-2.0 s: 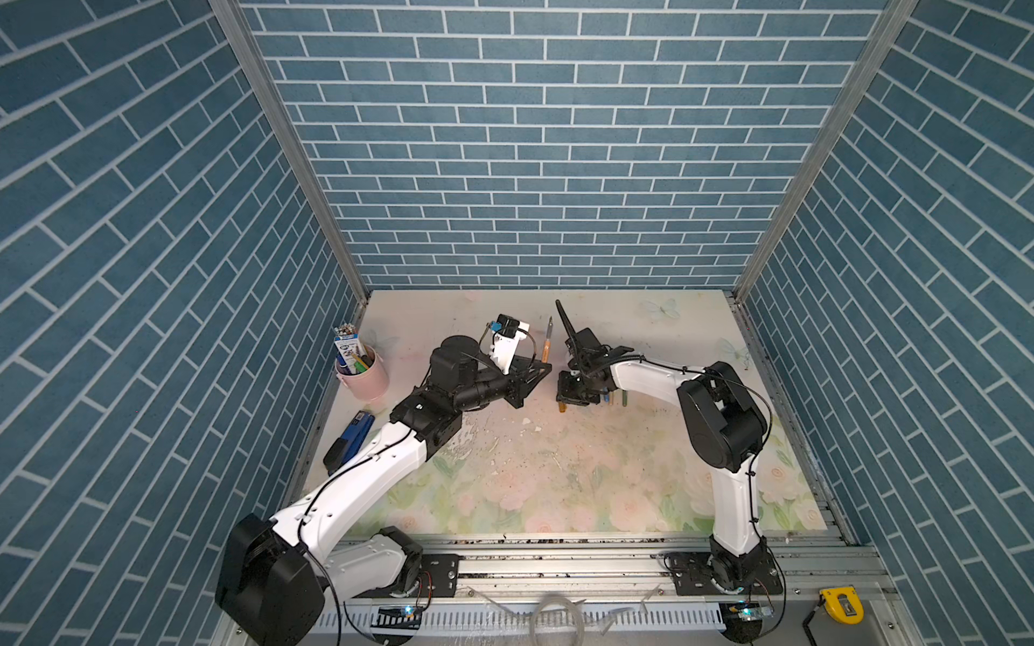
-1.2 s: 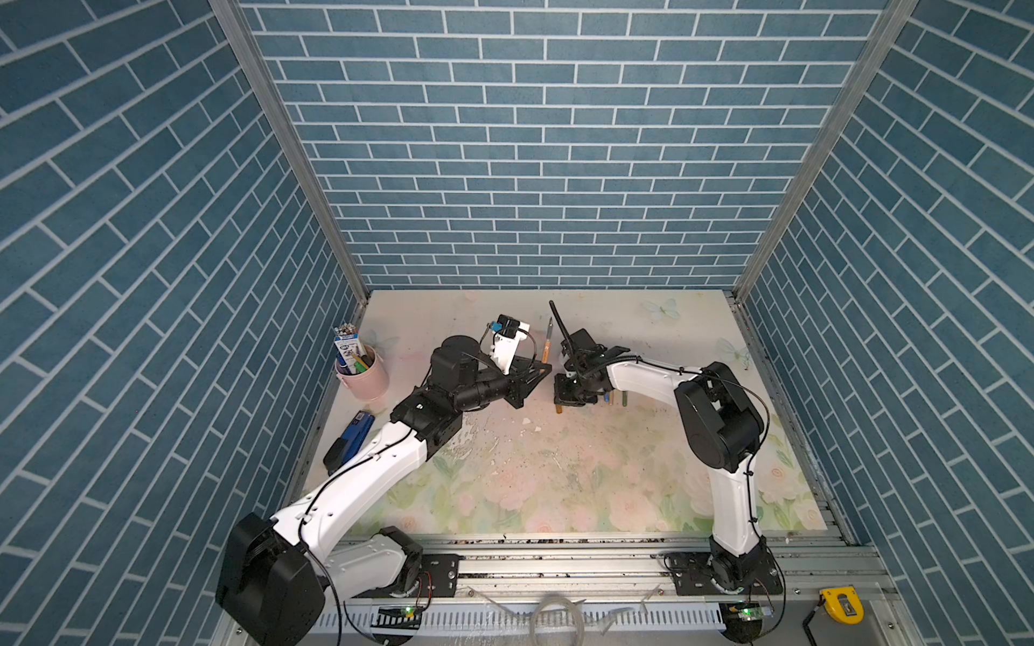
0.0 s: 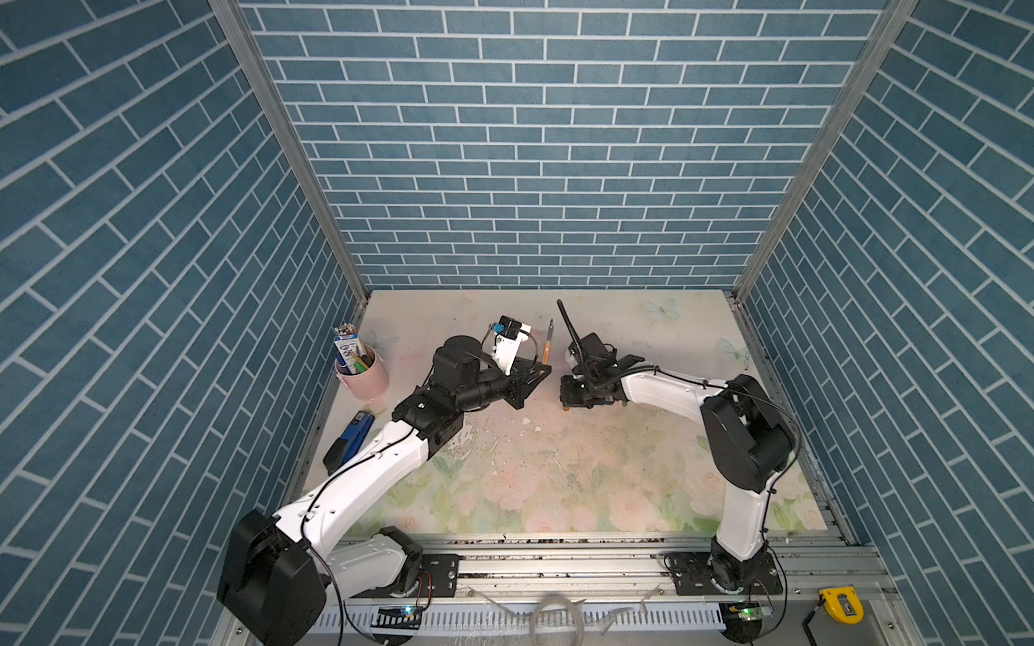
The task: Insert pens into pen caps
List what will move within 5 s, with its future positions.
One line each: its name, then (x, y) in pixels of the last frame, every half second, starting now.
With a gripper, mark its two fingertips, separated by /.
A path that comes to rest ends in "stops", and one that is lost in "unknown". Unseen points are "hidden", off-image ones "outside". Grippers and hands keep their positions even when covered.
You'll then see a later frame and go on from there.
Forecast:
orange pen cap: (565, 399) (570, 336) (570, 304) (563, 307) (559, 311) (554, 315) (549, 319) stops
robot's right gripper: (562, 398)/(565, 398) (570, 333)/(572, 333) (568, 304)/(571, 303) (560, 308)/(562, 307) (557, 315)/(559, 315) (550, 318)/(551, 317) (545, 325)/(546, 325) (536, 352)/(544, 349) (553, 333)/(565, 329) (547, 303)/(555, 300) (542, 307)/(546, 306)

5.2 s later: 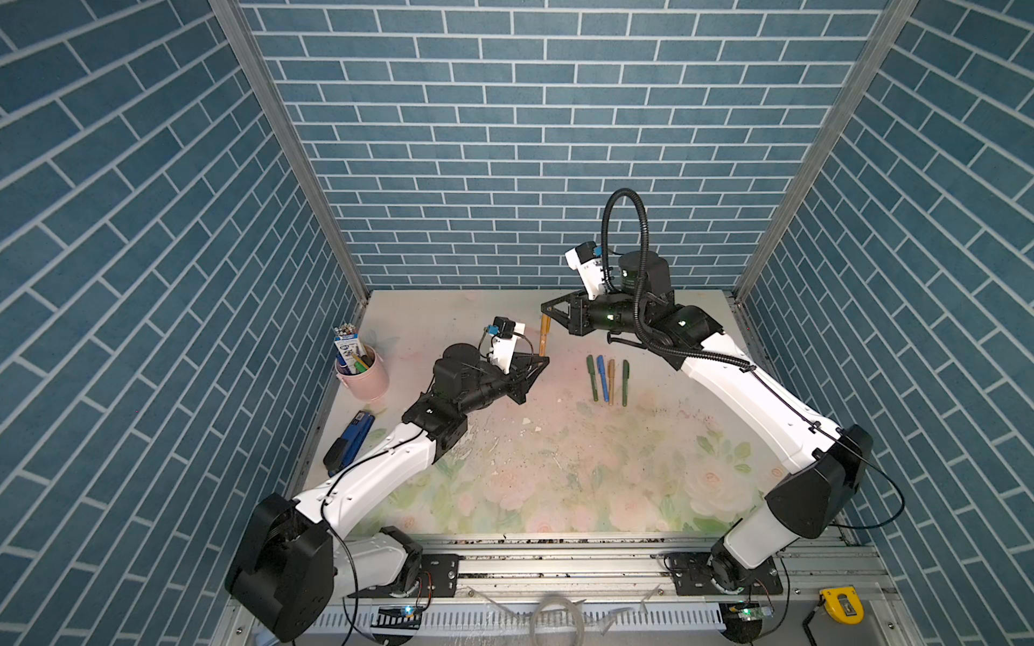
orange pen: (545, 338) (544, 336) (546, 332) (546, 333) (543, 336) (540, 339) (534, 338) (527, 319) (525, 308) stops
orange pen cap: (546, 317) (546, 315) (550, 311) (549, 312) (546, 315) (543, 318) (537, 317) (529, 297) (525, 287) stops
robot's left gripper: (545, 358)/(549, 360) (543, 359)/(546, 360) (547, 347)/(550, 349) (552, 340)/(556, 342) (547, 335)/(551, 338) (537, 355)/(540, 357) (534, 361)/(537, 363) (530, 328)/(533, 331) stops
robot's right gripper: (542, 308)/(545, 307) (541, 312)/(544, 311) (546, 305)/(549, 303) (548, 302)/(551, 300) (550, 300)/(552, 298) (540, 315)/(543, 314) (536, 321)/(539, 320) (527, 351)/(536, 348) (541, 348)/(548, 344) (528, 321)/(538, 315) (521, 317)/(528, 312)

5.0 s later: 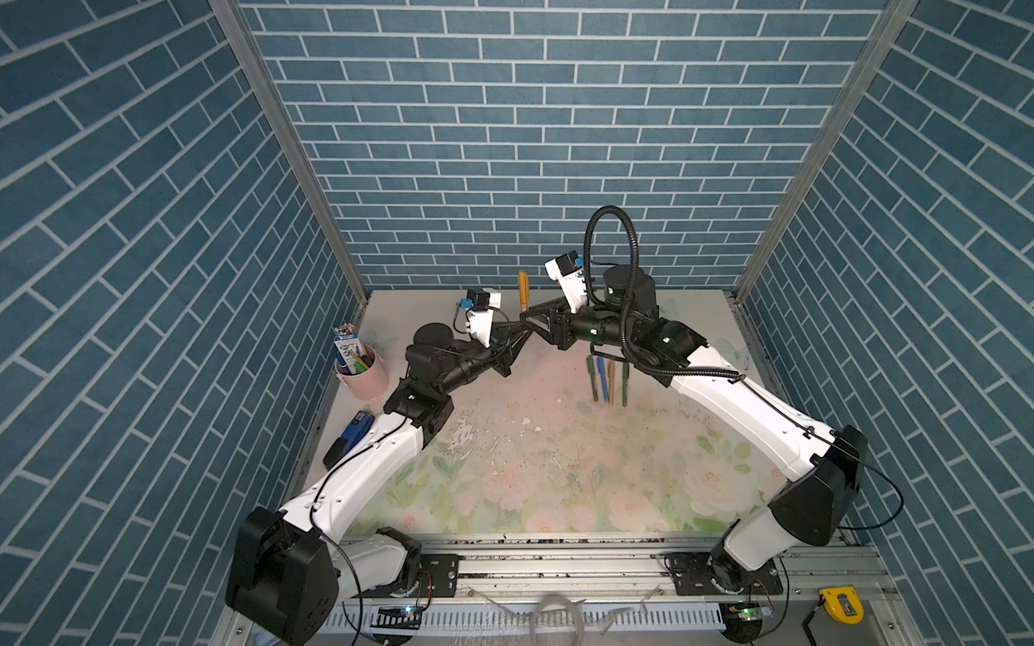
orange pen: (523, 307) (524, 304) (525, 301) (546, 296) (562, 347) (574, 384) stops
orange pen cap: (523, 284) (524, 283) (526, 278) (550, 274) (562, 328) (570, 368) stops
robot's left gripper: (530, 324)/(533, 326) (530, 323)/(533, 325) (523, 320)/(541, 329) (503, 310)/(534, 327) (476, 308)/(514, 318) (480, 311)/(517, 321) (481, 312)/(517, 322) (481, 315)/(518, 324) (475, 309)/(517, 322) (430, 383)/(476, 389) (389, 392)/(432, 390)
robot's right gripper: (521, 317)/(528, 312) (517, 314)/(521, 311) (516, 310)/(519, 309) (547, 294)/(550, 293) (564, 382)/(568, 382) (571, 380)/(575, 380) (574, 383)/(577, 383) (572, 384)/(578, 384) (573, 357)/(583, 358) (603, 348)/(641, 341) (648, 342)/(688, 342)

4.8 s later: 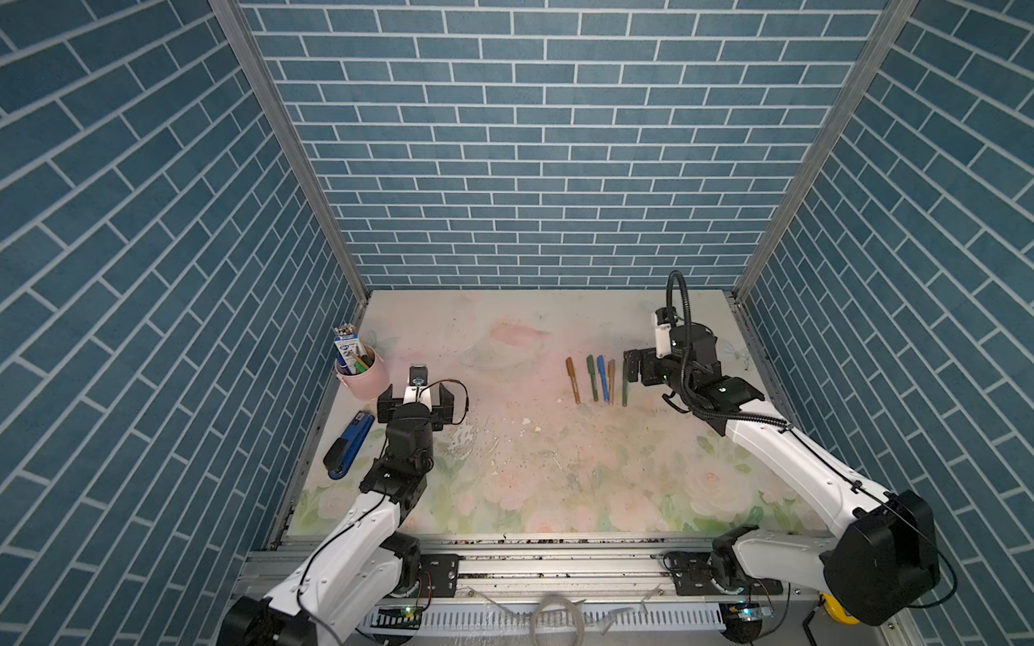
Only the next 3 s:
robot's right gripper: (627, 353)/(667, 348) (665, 349)/(704, 353) (680, 361)/(720, 365) (673, 388)/(712, 387) (686, 381)/(725, 385) stops

